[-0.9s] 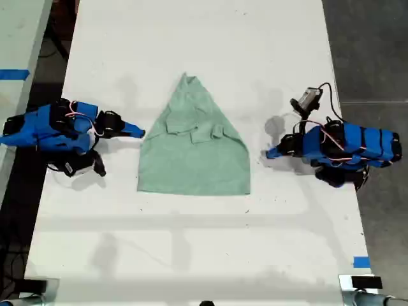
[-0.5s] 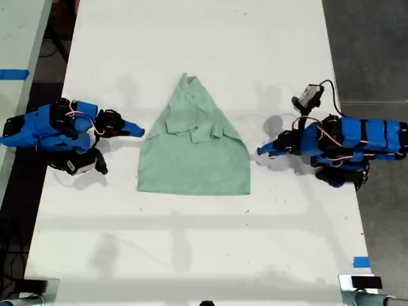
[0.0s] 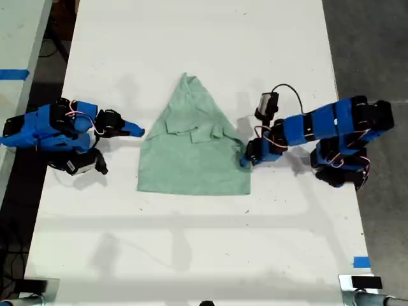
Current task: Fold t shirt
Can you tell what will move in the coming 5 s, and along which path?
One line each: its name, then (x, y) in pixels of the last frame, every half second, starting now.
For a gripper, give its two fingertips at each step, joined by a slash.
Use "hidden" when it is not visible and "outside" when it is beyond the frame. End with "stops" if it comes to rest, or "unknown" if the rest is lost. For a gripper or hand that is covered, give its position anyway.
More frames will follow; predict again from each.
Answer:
green t-shirt: (193, 147) (208, 152) (200, 150) stops
robot's right gripper: (251, 161)/(260, 162) (249, 154)/(249, 154) (208, 159)/(212, 159) (255, 150)/(256, 151) (269, 160)/(270, 160) stops

